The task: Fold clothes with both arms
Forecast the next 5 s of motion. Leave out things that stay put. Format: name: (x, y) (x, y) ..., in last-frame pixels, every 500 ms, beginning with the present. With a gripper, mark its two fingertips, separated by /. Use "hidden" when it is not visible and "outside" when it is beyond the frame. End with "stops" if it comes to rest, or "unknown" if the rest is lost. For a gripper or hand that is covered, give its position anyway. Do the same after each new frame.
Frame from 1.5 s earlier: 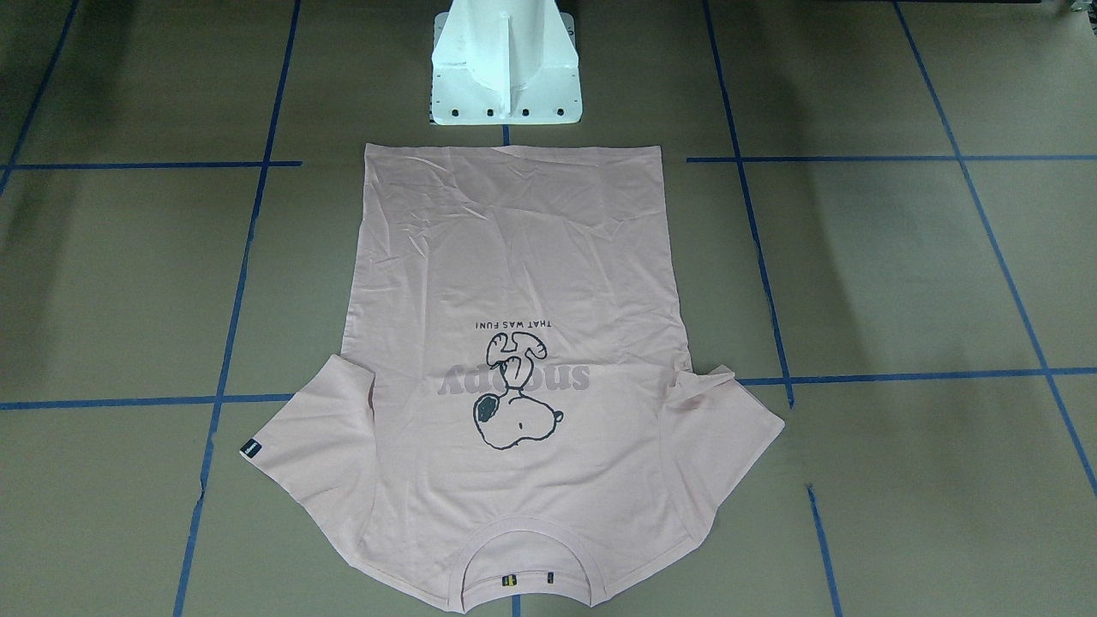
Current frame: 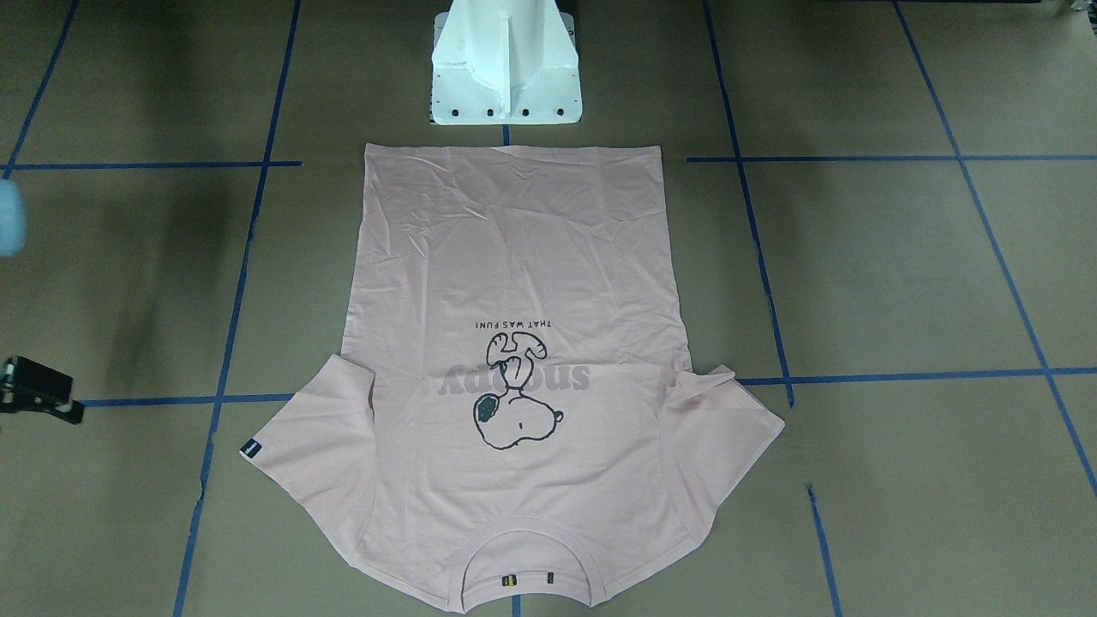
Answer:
robot's right gripper: (82, 424)/(4, 444) (240, 452)/(169, 467) (286, 444)/(219, 459) (289, 441)/(225, 455) (283, 444)/(230, 455) (281, 448)/(244, 456) (272, 455)/(271, 455) (310, 455)/(309, 455) (394, 439)/(393, 439) (435, 460)/(434, 460) (465, 458)/(422, 468)

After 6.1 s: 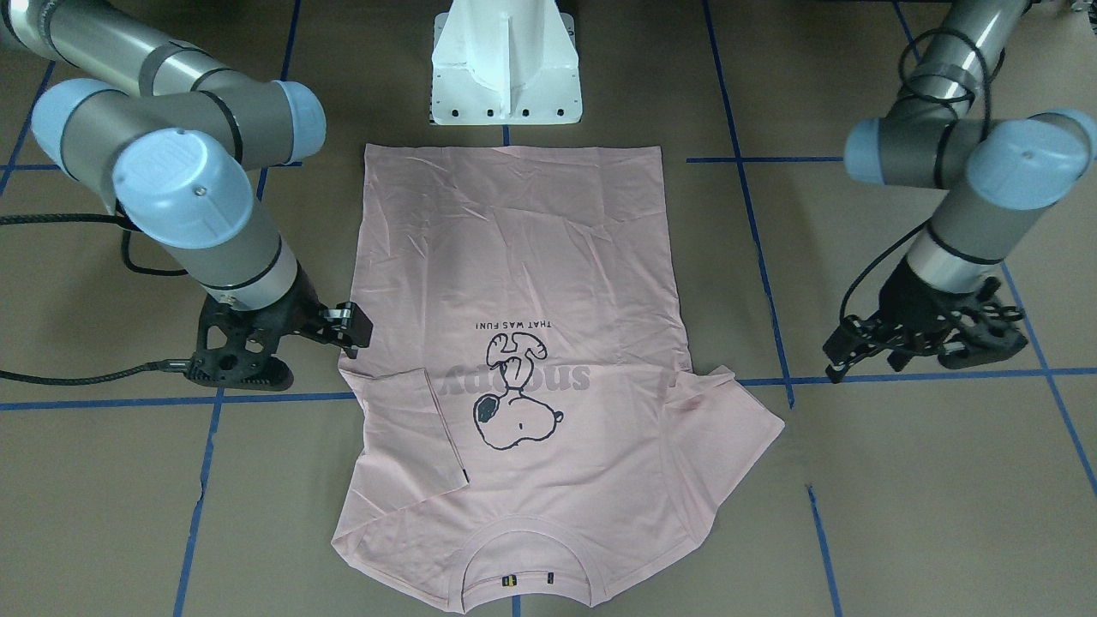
robot's left gripper: (895, 369)/(836, 378) (805, 403)/(752, 418) (795, 411)/(743, 427) (787, 419)/(738, 434) (790, 423)/(743, 436) (790, 425)/(746, 437) (778, 431)/(756, 437) (763, 432)/(762, 432) (723, 428)/(722, 428) (632, 428)/(631, 429) (608, 433)/(580, 444)
robot's right gripper: (358, 355)/(284, 351) (316, 322)/(242, 322) stops

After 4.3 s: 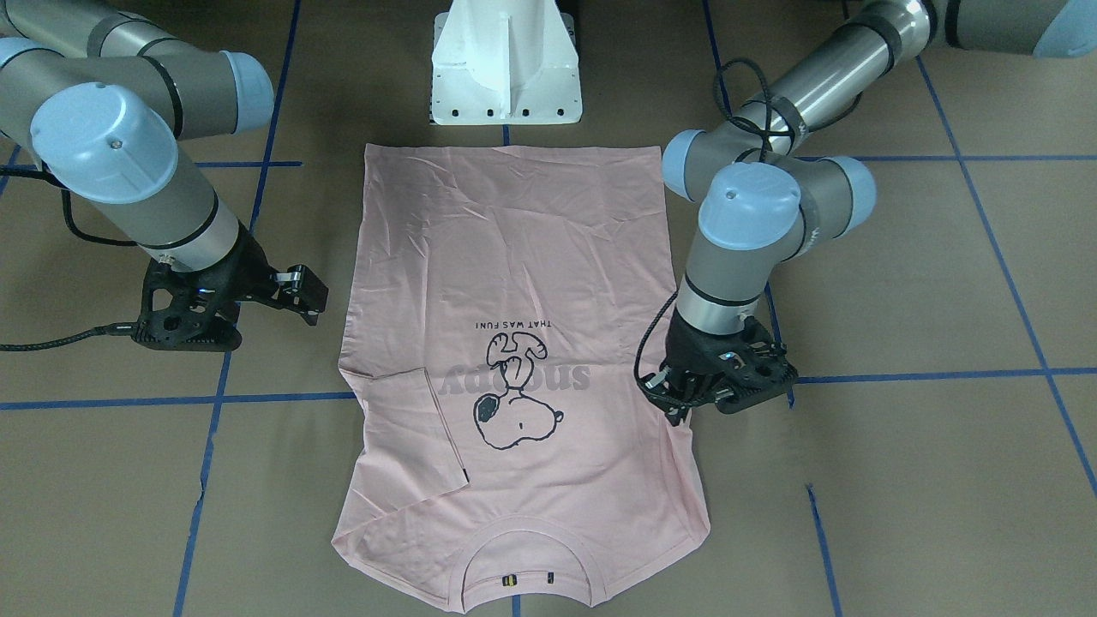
robot's left gripper: (674, 423)/(673, 423) (600, 437)/(598, 438) (622, 409)/(569, 426) (666, 327)/(605, 334) (696, 255)/(635, 258) (689, 236)/(629, 238) (687, 234)/(627, 236) (687, 234)/(627, 236) (687, 234)/(627, 236) (684, 233)/(625, 235) (691, 226)/(634, 231)
robot's right gripper: (314, 321)/(241, 320) (314, 321)/(241, 320) (315, 320)/(242, 319) (356, 275)/(291, 270) (406, 179)/(352, 174) (403, 151)/(353, 145) (398, 152)/(348, 145) (398, 155)/(349, 148) (391, 157)/(359, 152) (377, 155)/(376, 155) (381, 149)/(380, 149)

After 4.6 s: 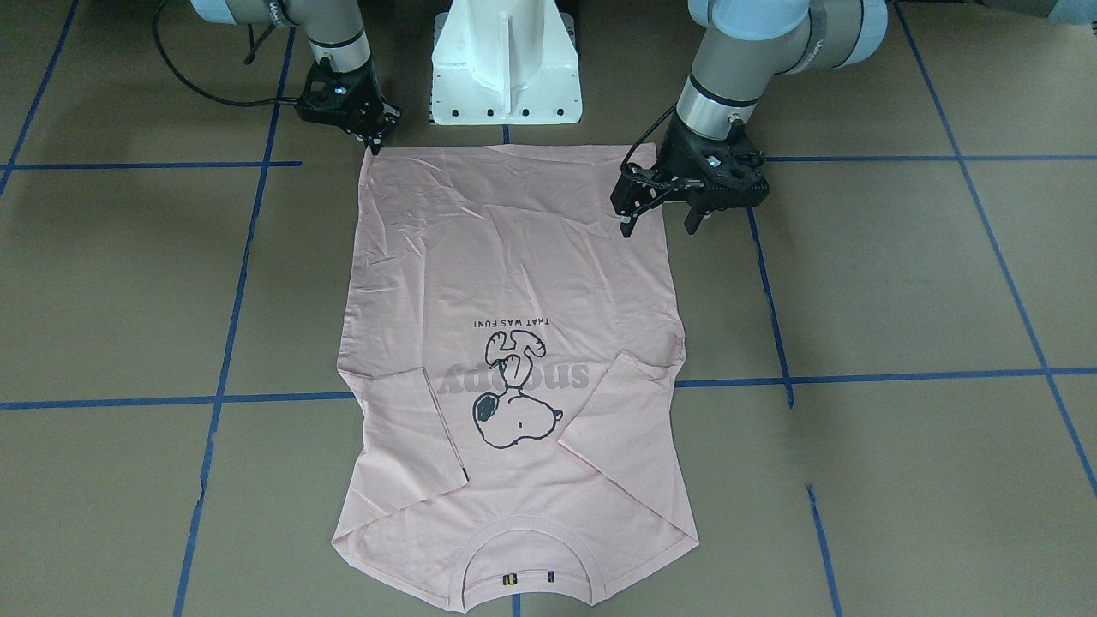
pink Snoopy T-shirt: (513, 381) (513, 381) (513, 381) (513, 381) (513, 381) (513, 381) (514, 379) (517, 374) (516, 362) (513, 348) (515, 332)
robot's left gripper: (683, 232)/(624, 234) (693, 222)/(637, 228) (673, 166)/(627, 181) (667, 147)/(626, 167) (669, 141)/(629, 161) (665, 142)/(629, 160) (663, 146)/(632, 162) (649, 155)/(643, 158) (641, 150)/(640, 151) (620, 110)/(618, 111) (613, 36)/(612, 37)
robot's right gripper: (377, 154)/(376, 154) (381, 148)/(380, 148) (381, 149)/(380, 149) (381, 150)/(380, 149) (381, 150)/(380, 150) (381, 149)/(380, 149) (381, 148)/(380, 148) (380, 149)/(379, 148) (375, 148)/(374, 148) (363, 122)/(362, 122) (350, 58)/(349, 58)

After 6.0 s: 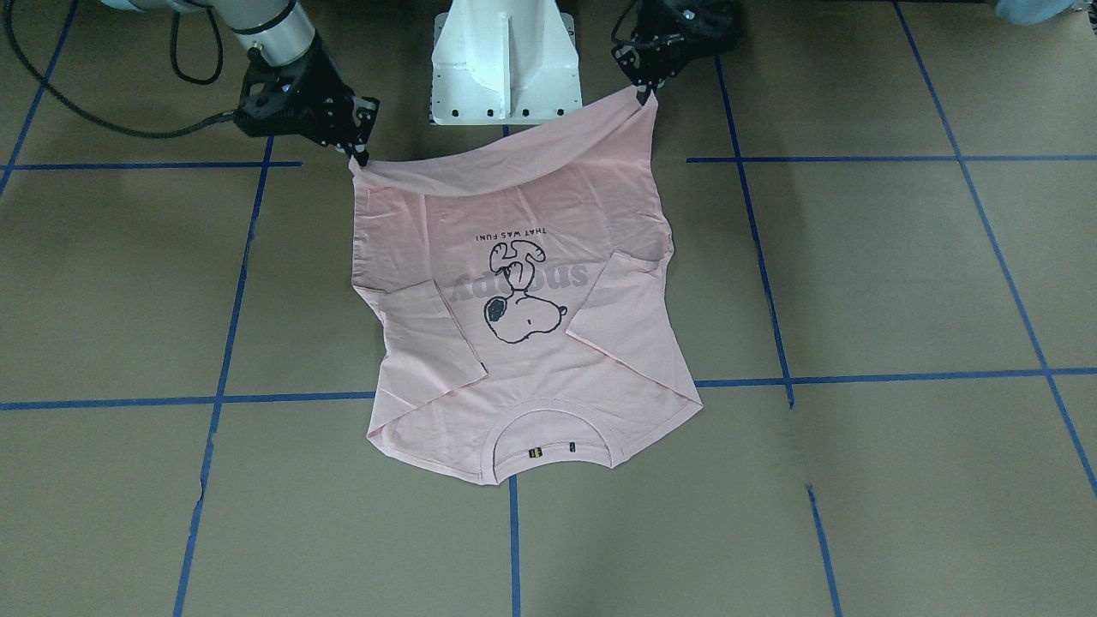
pink Snoopy T-shirt: (521, 302) (527, 320) (532, 339) (537, 353) (538, 354) (540, 355) (540, 355) (540, 355) (540, 355) (540, 355) (526, 344)
robot's left gripper: (644, 105)/(642, 105) (666, 217)/(665, 217) (719, 343)/(717, 344) (730, 382)/(728, 383) (721, 385)/(719, 385) (733, 379)/(705, 389) (738, 353)/(682, 371) (724, 324)/(668, 341) (717, 311)/(661, 326) stops
robot's right gripper: (366, 163)/(365, 163) (359, 291)/(357, 291) (368, 386)/(367, 386) (377, 438)/(376, 438) (387, 445)/(386, 445) (396, 444)/(371, 443) (404, 376)/(342, 380) (392, 296)/(336, 298) (403, 275)/(351, 276) (387, 279)/(371, 280) (373, 279)/(372, 279)

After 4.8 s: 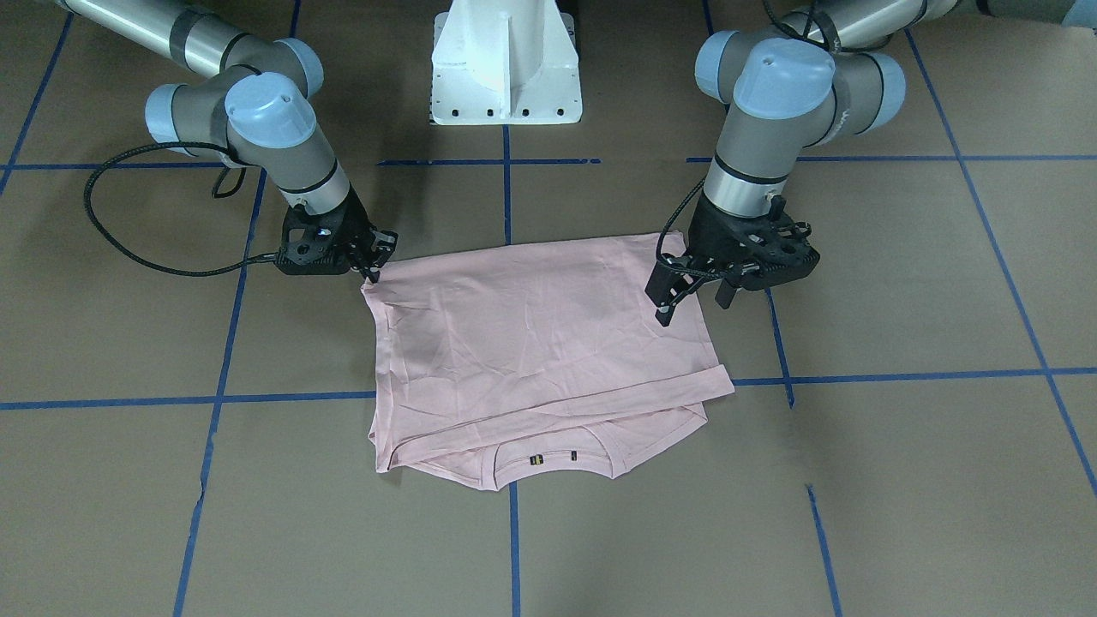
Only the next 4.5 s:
pink Snoopy T-shirt: (540, 355) (497, 321) (463, 291) (449, 270) (434, 248) (432, 245) (432, 245) (433, 246) (445, 254) (458, 263)
robot's left gripper: (719, 308)/(663, 324) (709, 300)/(653, 315) (684, 281)/(630, 294) (641, 237)/(591, 250) (610, 187)/(569, 211) (608, 185)/(572, 207) (611, 192)/(578, 214) (603, 203)/(589, 213) (598, 213)/(597, 213) (631, 259)/(630, 260)
robot's right gripper: (376, 282)/(375, 282) (347, 240)/(346, 240) (333, 140)/(332, 140) (354, 110)/(326, 107) (379, 122)/(328, 120) stops

